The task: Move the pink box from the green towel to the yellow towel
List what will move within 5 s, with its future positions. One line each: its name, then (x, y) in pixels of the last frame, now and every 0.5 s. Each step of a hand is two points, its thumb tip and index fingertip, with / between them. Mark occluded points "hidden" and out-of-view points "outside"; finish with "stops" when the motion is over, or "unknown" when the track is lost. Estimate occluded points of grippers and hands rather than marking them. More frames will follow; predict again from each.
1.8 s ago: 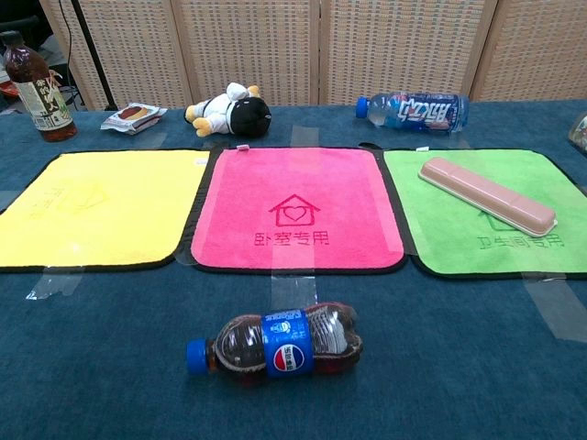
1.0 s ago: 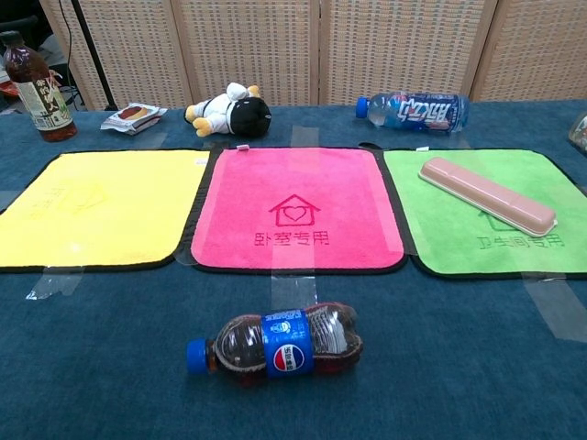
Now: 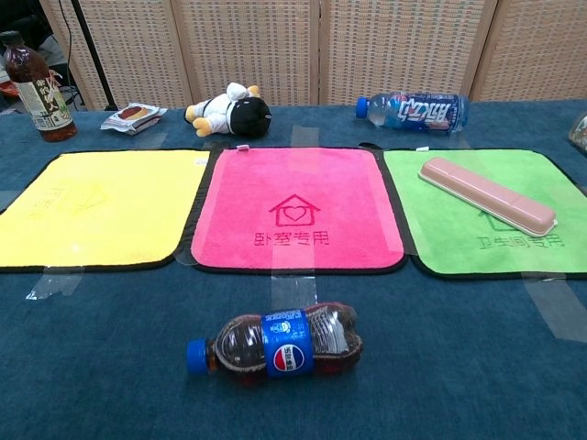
pink box: (487, 196) (487, 196) (487, 196) (487, 196) (487, 196) (487, 196) (487, 196) (487, 196) (481, 197) (470, 199) (458, 202)
right robot hand: outside outside outside outside (530, 182)/(519, 143) (514, 190)/(507, 152) (504, 198)/(498, 161) (494, 204)/(487, 168) (480, 205)/(473, 169) (468, 209)/(462, 171) (454, 212)/(450, 174)

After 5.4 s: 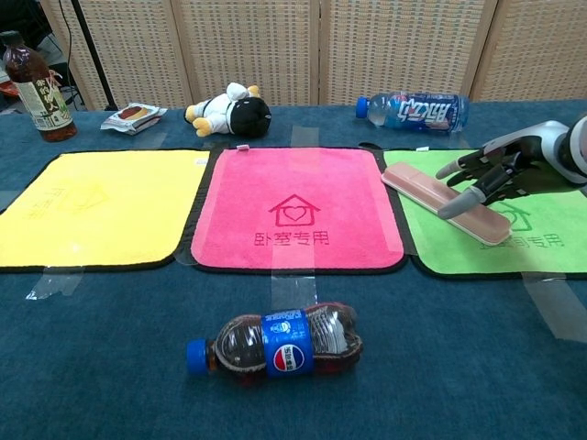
pink box: (446, 203) (433, 205) (423, 206) (393, 212) (359, 219) (323, 228) (297, 233) stops
right robot hand: (441, 214)/(438, 176) (427, 219)/(425, 179) (410, 222)/(414, 180) (378, 233)/(384, 187) (344, 240)/(352, 192) (304, 251)/(315, 200) (290, 243)/(303, 191) (357, 194)/(357, 144) (467, 206)/(439, 121) outside outside

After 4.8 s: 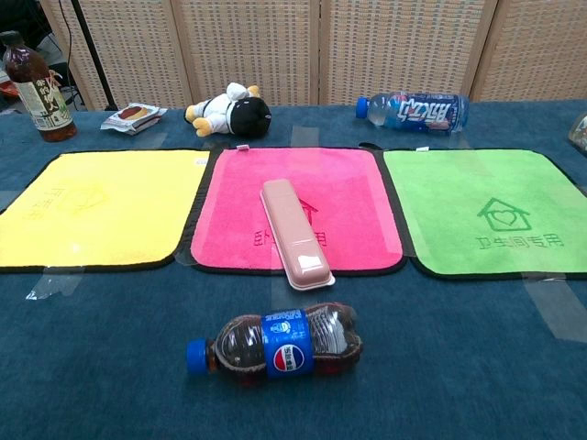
pink box: (295, 234) (295, 234) (295, 234) (295, 234) (295, 234) (295, 234) (295, 234) (268, 225) (229, 212) (201, 202) (159, 192)
left robot hand: outside (0, 215)/(3, 165) (14, 174)/(101, 134) (122, 167)/(197, 155) (215, 184)/(282, 180) (265, 216)/(324, 216) (272, 234)/(328, 238) (232, 228)/(289, 232) (186, 217)/(243, 219) (147, 207)/(203, 208) (101, 197)/(156, 197)

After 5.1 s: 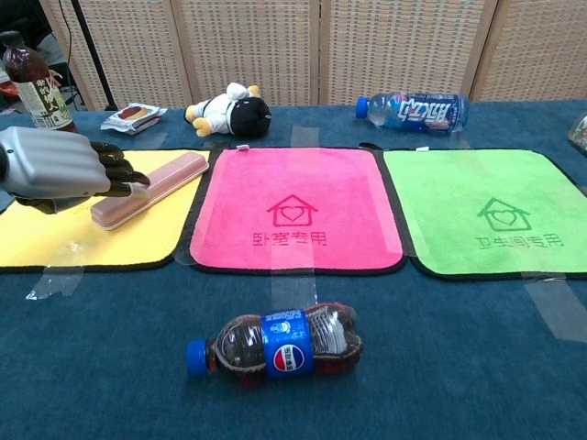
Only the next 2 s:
pink box: (150, 191) (137, 188) stops
left robot hand: (91, 194)/(147, 194) (41, 188)/(100, 189) (11, 169)/(74, 164) (8, 160)/(66, 92) outside

